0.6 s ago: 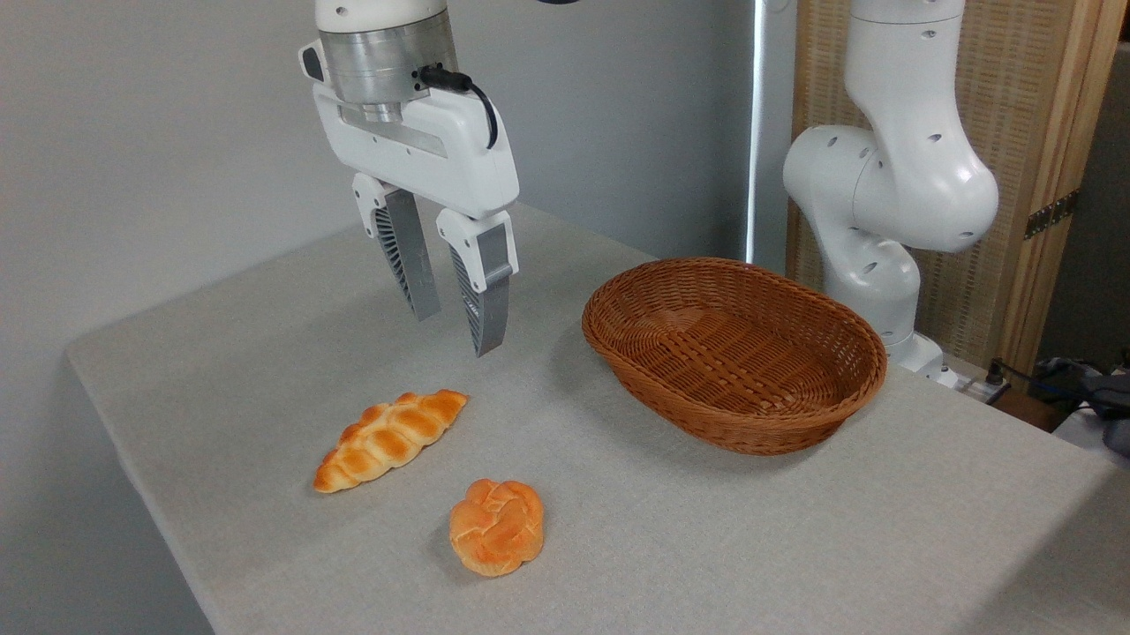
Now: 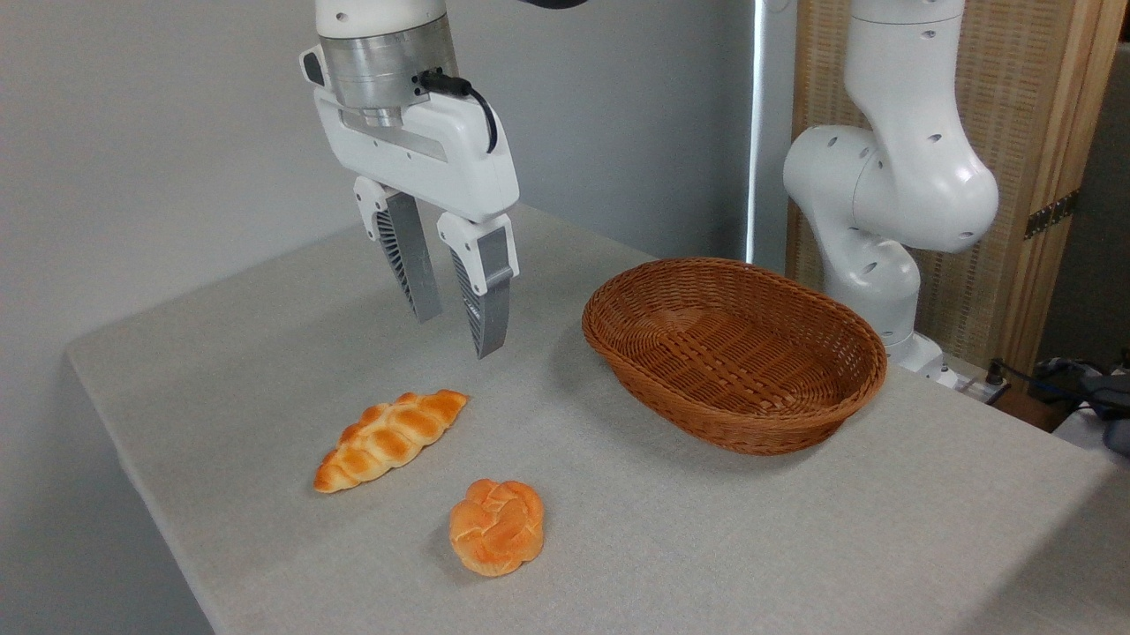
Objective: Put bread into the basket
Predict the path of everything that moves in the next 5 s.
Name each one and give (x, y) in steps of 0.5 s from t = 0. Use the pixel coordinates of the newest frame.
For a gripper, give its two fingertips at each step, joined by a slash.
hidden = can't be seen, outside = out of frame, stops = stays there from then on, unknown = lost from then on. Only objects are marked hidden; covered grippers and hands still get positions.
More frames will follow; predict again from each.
long braided bread: (390, 439) (390, 439) (390, 439) (390, 439) (390, 439) (390, 439) (390, 439) (390, 438) (390, 436) (394, 432) (408, 404)
white gripper with gray fingers: (427, 317)/(489, 353) (416, 332)/(474, 369) (404, 347)/(459, 385) (381, 367)/(433, 411) (371, 384)/(415, 428) (364, 407)/(402, 452) (362, 412)/(395, 455) (367, 415)/(395, 449) (371, 418)/(394, 444) (376, 416)/(396, 437) (387, 387)/(406, 407)

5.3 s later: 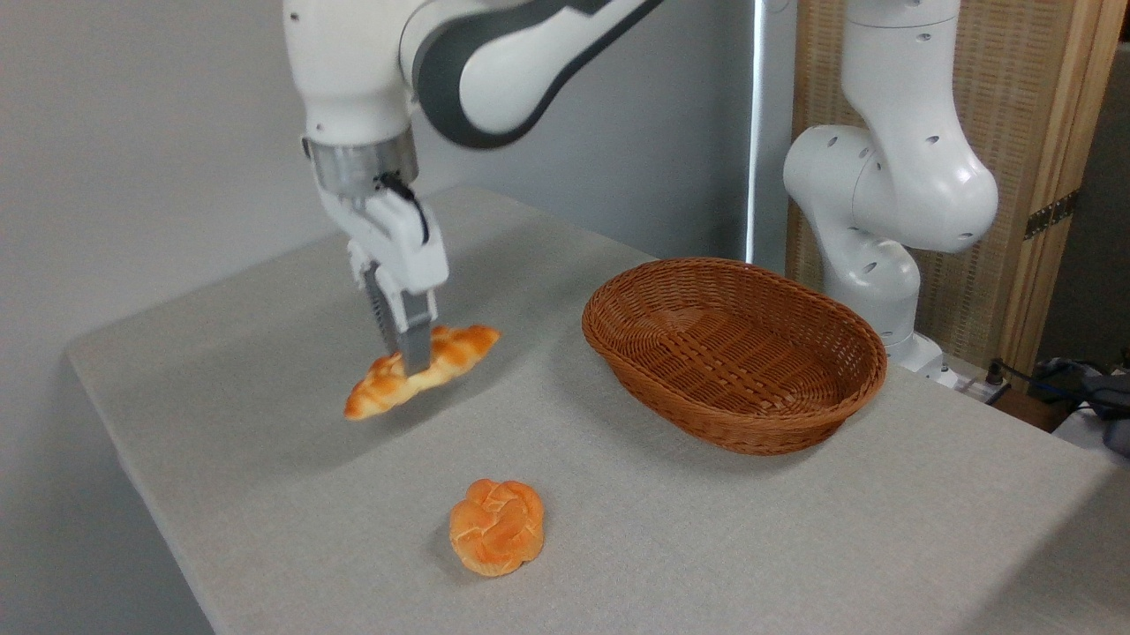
long braided bread: (420, 369) (545, 311) (643, 286) (681, 290) (685, 294) (690, 322) (695, 337) stops
white gripper with gray fingers: (399, 353)/(417, 372) (521, 295)/(539, 313) (618, 271)/(636, 287) (656, 275)/(675, 292) (659, 278)/(681, 297) (655, 273)/(686, 300) (639, 262)/(676, 293) (545, 241)/(589, 276) (429, 255)/(483, 292) (397, 270)/(461, 304) (401, 275)/(468, 309)

